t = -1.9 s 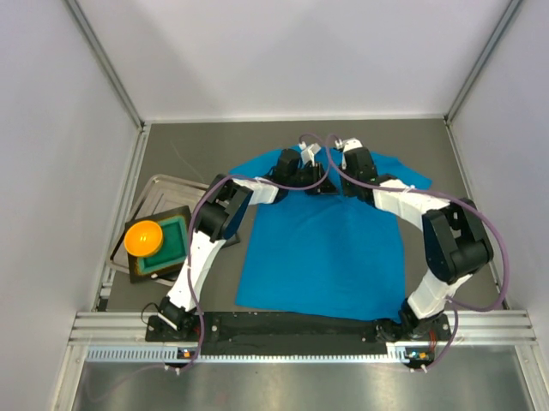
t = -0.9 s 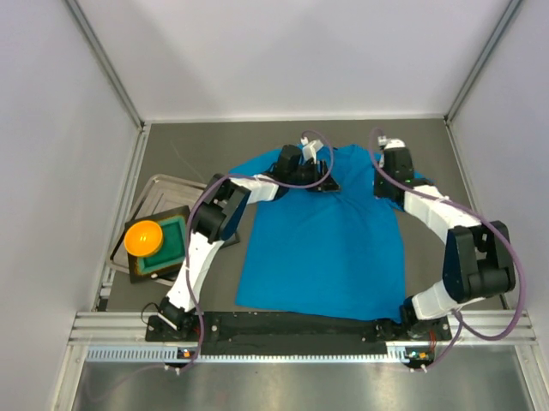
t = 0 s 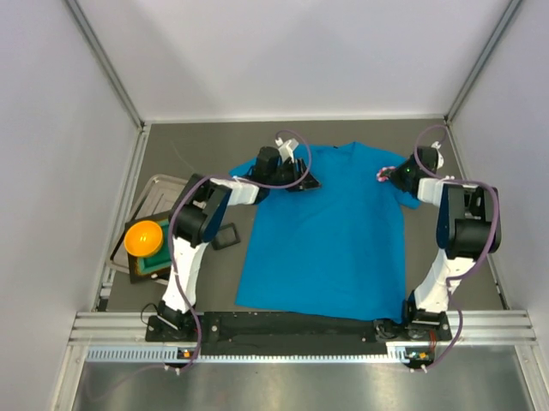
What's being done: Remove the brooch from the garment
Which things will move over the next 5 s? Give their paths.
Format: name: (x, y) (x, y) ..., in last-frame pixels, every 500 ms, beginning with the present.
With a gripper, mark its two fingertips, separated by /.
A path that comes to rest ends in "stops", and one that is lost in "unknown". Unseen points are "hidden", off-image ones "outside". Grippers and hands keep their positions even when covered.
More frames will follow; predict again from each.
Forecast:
pink and white flower brooch: (386, 174) (358, 172) (323, 224) (310, 223) (304, 219) (304, 215) (301, 215) stops
robot's left gripper: (314, 185)/(320, 184) (299, 181)/(308, 181) (279, 212)/(284, 216) (293, 223)/(294, 223) (302, 228)/(302, 228) stops
robot's right gripper: (387, 175)/(388, 176) (358, 174)/(359, 174) (326, 225)/(326, 225) (310, 226)/(310, 225) (307, 220)/(307, 219) (310, 218)/(313, 216) (304, 219)/(307, 217) (303, 218)/(305, 217) stops

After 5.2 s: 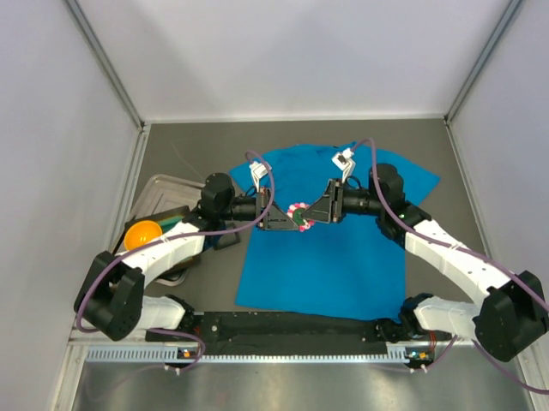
pink and white flower brooch: (300, 217) (300, 217) (300, 216) (300, 214) (300, 216) (300, 217) (300, 219) (302, 213) (302, 196) (300, 198) (299, 200)
robot's left gripper: (299, 227)/(299, 227) (299, 228)/(299, 228) (298, 229)/(299, 228) (299, 225)/(299, 225) (299, 227)/(299, 227) (299, 228)/(299, 228) (299, 231)/(299, 231) (297, 224)/(299, 224) (296, 219)/(304, 225) (297, 214)/(308, 218) (301, 206)/(310, 209)
robot's right gripper: (299, 215)/(302, 214) (300, 215)/(301, 215) (300, 215)/(301, 215) (301, 212)/(302, 212) (302, 213)/(302, 213) (303, 214)/(303, 215) (302, 216)/(302, 217) (305, 211)/(305, 212) (306, 194)/(306, 195) (303, 195)/(304, 196) (302, 198)/(303, 199)

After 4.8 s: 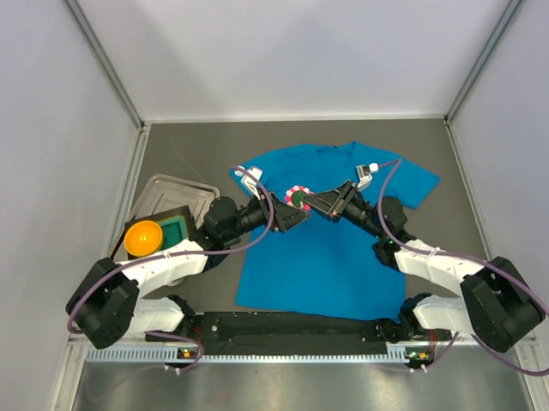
pink and white flower brooch: (298, 199) (300, 201) (300, 202) (300, 204) (299, 207) (298, 210) (297, 213) stops
robot's left gripper: (300, 209)/(310, 213) (301, 205)/(309, 207) (302, 208)/(306, 209) (303, 210)/(305, 211) (303, 214)/(305, 214) (304, 218)/(305, 219) (301, 222)/(303, 223) stops
robot's right gripper: (302, 197)/(302, 197) (304, 200)/(304, 201) (303, 201)/(303, 201) (303, 203)/(303, 204) (301, 206)/(301, 206) (300, 210)/(300, 209) (299, 213)/(299, 213) stops

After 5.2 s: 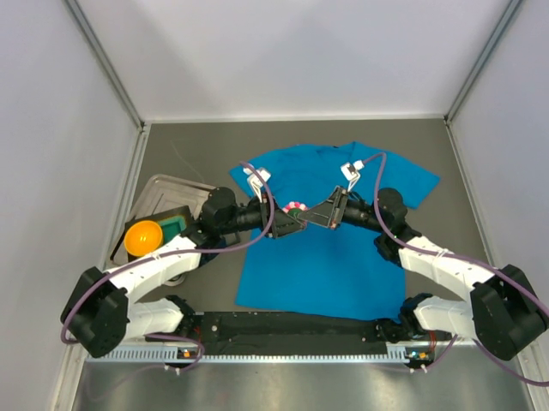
robot's left gripper: (300, 223)/(305, 226) (293, 228)/(299, 232) (289, 221)/(295, 223) (296, 221)/(298, 222) (298, 227)/(299, 227) (298, 229)/(301, 231) (290, 226)/(295, 229) (280, 226)/(285, 229) (286, 222)/(288, 223) (282, 225)/(286, 227) (286, 224)/(290, 225)

